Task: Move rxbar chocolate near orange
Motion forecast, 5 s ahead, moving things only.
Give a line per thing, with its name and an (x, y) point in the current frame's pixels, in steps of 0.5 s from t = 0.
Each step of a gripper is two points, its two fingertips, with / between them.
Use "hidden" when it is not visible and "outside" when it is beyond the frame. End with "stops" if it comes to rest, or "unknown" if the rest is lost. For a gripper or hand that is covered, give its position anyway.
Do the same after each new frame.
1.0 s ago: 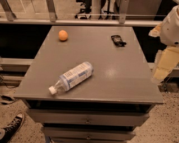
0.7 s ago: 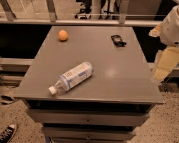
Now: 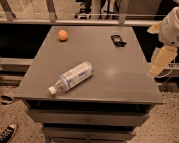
black rxbar chocolate bar: (118, 41) (118, 41) (118, 41) (118, 41) (118, 40) (118, 40) (117, 39) (116, 38) (115, 37) (103, 36) (91, 35)
robot gripper with yellow fingers: (150, 75)/(148, 31) (137, 62)/(142, 25) (127, 54)/(136, 24) (121, 49)/(130, 26) (119, 46)/(126, 32) (118, 44)/(121, 37) (116, 41)/(118, 37) (115, 38)/(116, 36) (113, 35)/(114, 34) (101, 34)/(102, 33) (88, 34)/(89, 32)

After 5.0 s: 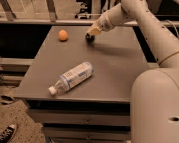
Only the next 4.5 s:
black rxbar chocolate bar: (91, 35) (84, 39) (78, 43) (75, 41) (73, 38) stops
robot gripper with yellow fingers: (88, 34)/(89, 32) (81, 38)/(82, 36) (74, 43)/(74, 41) (70, 42)/(71, 39) (69, 39)/(70, 37) (70, 40)/(71, 37) (71, 40)/(72, 38) (73, 45)/(75, 32) (79, 46)/(82, 23) (88, 43)/(91, 19)

